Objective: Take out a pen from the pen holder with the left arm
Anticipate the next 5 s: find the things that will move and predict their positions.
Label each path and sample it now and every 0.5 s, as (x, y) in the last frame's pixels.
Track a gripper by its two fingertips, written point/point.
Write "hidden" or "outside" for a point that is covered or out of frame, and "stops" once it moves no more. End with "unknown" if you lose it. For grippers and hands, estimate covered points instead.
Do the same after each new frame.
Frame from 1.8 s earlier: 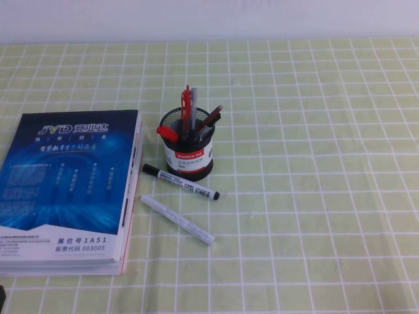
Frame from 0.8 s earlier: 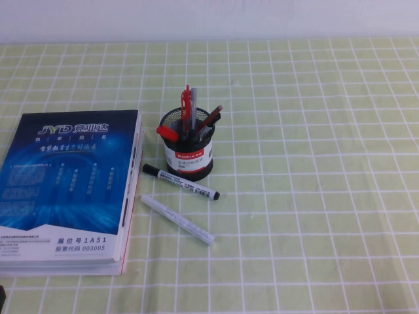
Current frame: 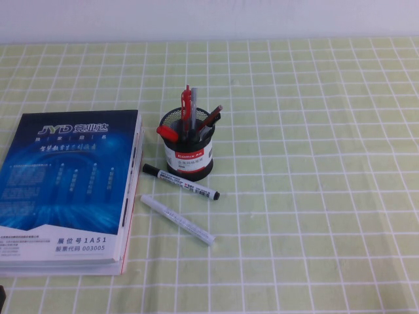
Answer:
robot's left gripper: outside outside outside outside outside outside (60, 139)/(60, 139) (151, 167)/(151, 167) (158, 166)/(158, 166) (147, 140)/(152, 142) (145, 113)/(162, 117)

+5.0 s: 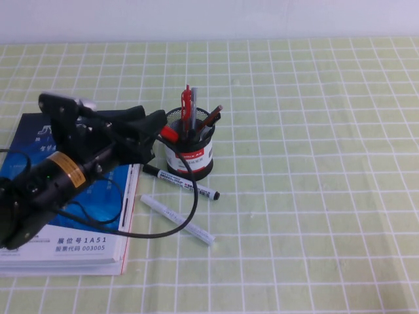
black pen with red cap: (181, 147) (181, 144) (178, 132) (175, 119) (179, 146) (184, 173) (189, 200) (182, 225) (179, 235) stops
robot's left gripper: (145, 113)/(162, 117) (164, 123)/(179, 127) (170, 124)/(173, 125) (162, 95)/(166, 96) (158, 82)/(162, 84) (153, 149)/(156, 151) (175, 176)/(178, 178) (158, 163)/(175, 168) (186, 168)/(186, 168) (182, 159)/(182, 159) (142, 140)/(142, 140)

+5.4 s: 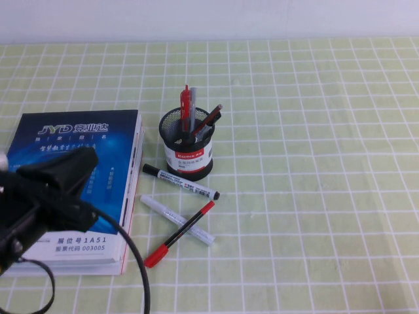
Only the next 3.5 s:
robot's left gripper: (90, 154)/(90, 154) (62, 184)/(62, 184) outside outside outside outside stops

